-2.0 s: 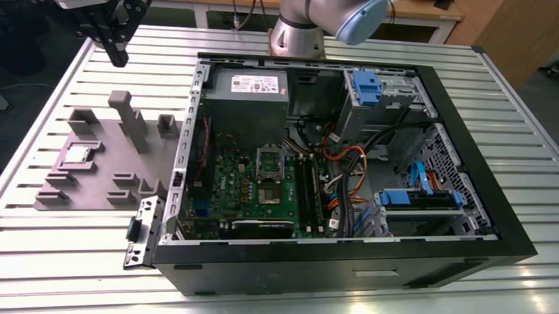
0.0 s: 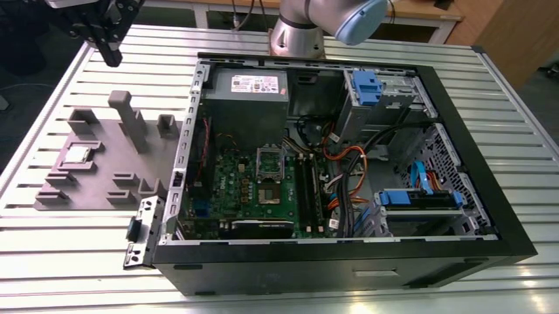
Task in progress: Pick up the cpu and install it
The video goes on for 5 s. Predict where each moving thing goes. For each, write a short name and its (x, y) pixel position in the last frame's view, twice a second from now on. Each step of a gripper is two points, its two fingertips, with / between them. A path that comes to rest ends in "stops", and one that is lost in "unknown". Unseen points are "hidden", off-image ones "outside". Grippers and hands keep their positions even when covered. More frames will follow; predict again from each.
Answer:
gripper: (118, 68)/(118, 68) (114, 68)/(114, 68) (108, 68)/(108, 68) (99, 68)/(99, 68) (87, 68)/(87, 68) (78, 68)/(77, 68) (72, 68)/(71, 68) (68, 68)/(68, 68) (63, 68)/(63, 68) (54, 67)/(54, 67) (44, 67)/(44, 67)

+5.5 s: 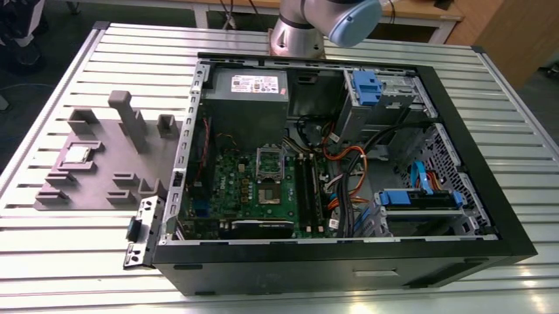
gripper: (36, 67)/(35, 67) (33, 67)/(32, 67) (32, 67)/(32, 67) (32, 67)/(32, 67) (35, 67)/(29, 67) (44, 67)/(20, 66) (47, 67)/(15, 65) (49, 67)/(11, 65) (49, 73)/(10, 72) (47, 75)/(8, 74) (49, 80)/(11, 79)

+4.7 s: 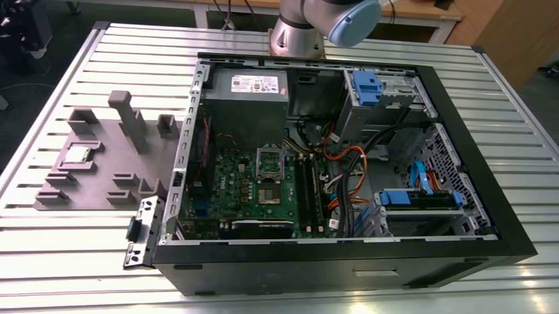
gripper: (47, 77)/(9, 76) (49, 80)/(11, 80) (49, 80)/(11, 80) (50, 81)/(12, 81) (51, 83)/(14, 83) (54, 87)/(17, 87) (57, 91)/(21, 91) (60, 95)/(24, 95) (61, 97)/(25, 97) (62, 102)/(26, 102) (64, 106)/(29, 106)

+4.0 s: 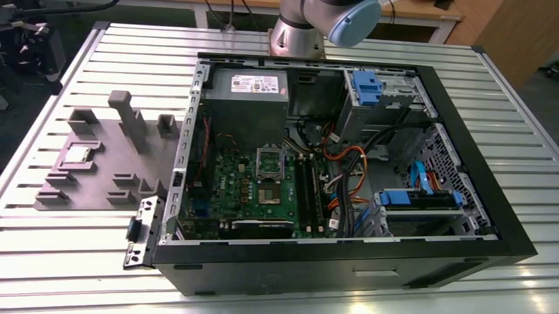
gripper: (61, 97)/(25, 97) (62, 102)/(26, 102) (64, 106)/(29, 106) (67, 111)/(32, 112) (68, 115)/(34, 116) (69, 115)/(34, 116) (69, 115)/(34, 116) (70, 115)/(31, 115) (71, 115)/(31, 115) (72, 118)/(34, 118) (75, 122)/(37, 122)

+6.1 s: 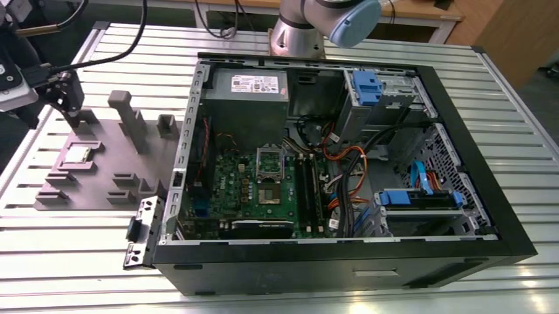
gripper: (80, 130)/(42, 131) (82, 133)/(45, 135) (84, 136)/(48, 138) (84, 137)/(48, 139) (85, 137)/(49, 139) (85, 137)/(49, 139) (86, 139)/(50, 140) (88, 142)/(53, 144) (89, 146)/(55, 147) (92, 149)/(58, 150) (94, 152)/(60, 153)

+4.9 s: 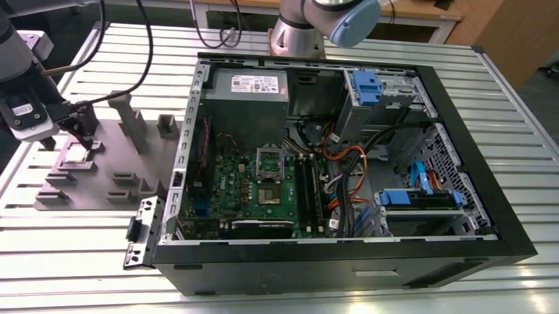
gripper: (93, 151)/(60, 153) (95, 154)/(62, 156) (96, 157)/(63, 158) (97, 159)/(65, 160) (98, 160)/(66, 161) (98, 160)/(66, 161) (96, 160)/(69, 161) stops

